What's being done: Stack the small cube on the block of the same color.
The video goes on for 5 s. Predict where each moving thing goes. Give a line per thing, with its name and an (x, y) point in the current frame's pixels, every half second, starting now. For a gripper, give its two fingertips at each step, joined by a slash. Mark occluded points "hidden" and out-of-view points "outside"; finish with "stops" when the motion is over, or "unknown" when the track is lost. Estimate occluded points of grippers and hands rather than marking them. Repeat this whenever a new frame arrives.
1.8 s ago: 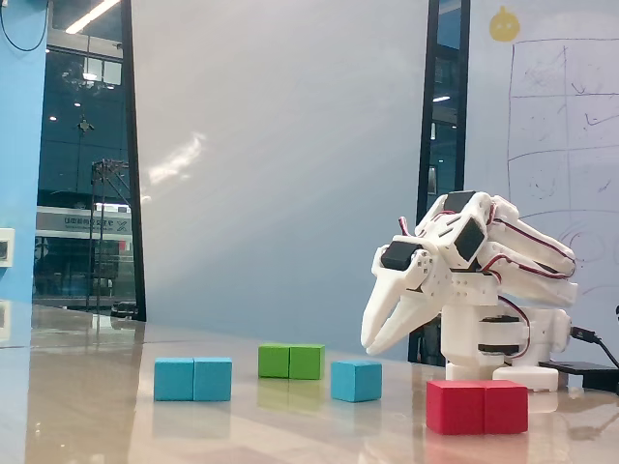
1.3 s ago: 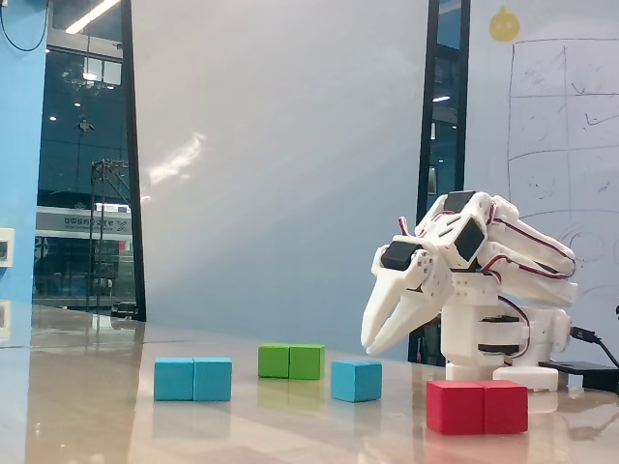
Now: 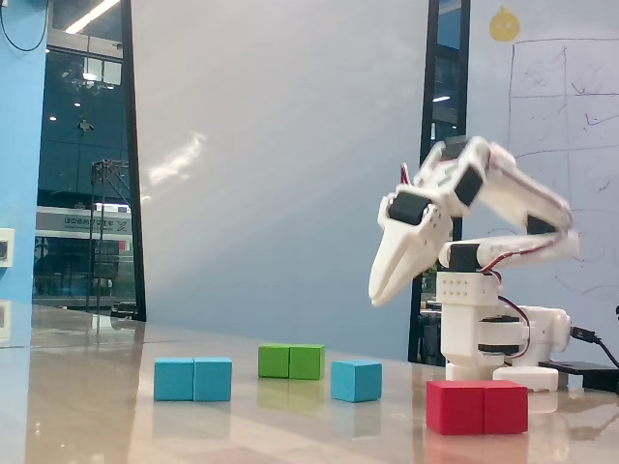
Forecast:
light blue cube: (356, 381) (356, 381) (356, 381) (356, 381) (356, 381) (356, 381) (356, 380) (356, 380) (350, 373) (319, 342) (237, 316)
gripper: (373, 304)/(373, 304) (363, 318)/(363, 318) (336, 332)/(336, 332) (373, 358)/(373, 358) (367, 360)/(325, 355) (378, 368)/(325, 365) (368, 381)/(315, 375) (368, 385)/(342, 382) (368, 385)/(342, 382) (338, 349)/(312, 345) (241, 317)/(215, 307)

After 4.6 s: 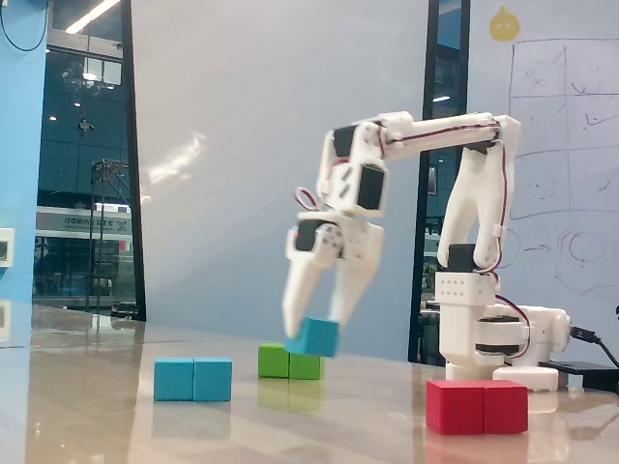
light blue cube: (312, 336) (218, 311) (200, 335) (198, 336) (196, 337) (191, 338) (187, 337) (187, 338) stops
gripper: (323, 343)/(297, 338) (228, 318)/(202, 309) (210, 340)/(183, 332) (210, 340)/(183, 332) (207, 344)/(179, 337) (201, 348)/(174, 341) (198, 350)/(170, 343) (198, 351)/(170, 343) (202, 359)/(161, 350) (202, 359)/(161, 350) (197, 356)/(156, 346)

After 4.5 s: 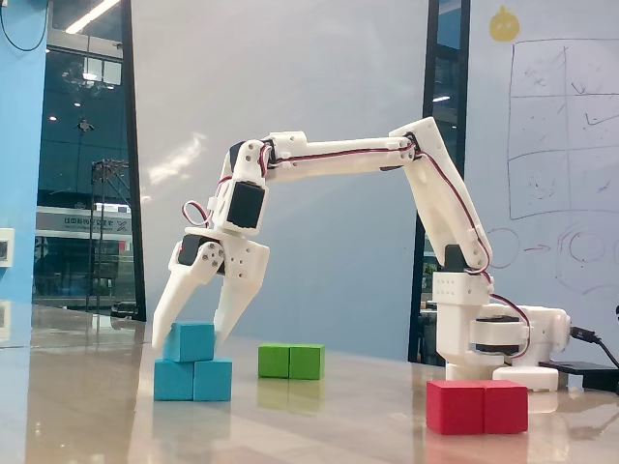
gripper: (202, 359)/(161, 350) (197, 356)/(156, 346) (195, 351)/(155, 341) (232, 339)/(224, 338) (310, 318)/(307, 318) (334, 331)/(332, 329) (353, 335)/(351, 333) (350, 337)/(348, 334) (358, 344)/(356, 341) stops

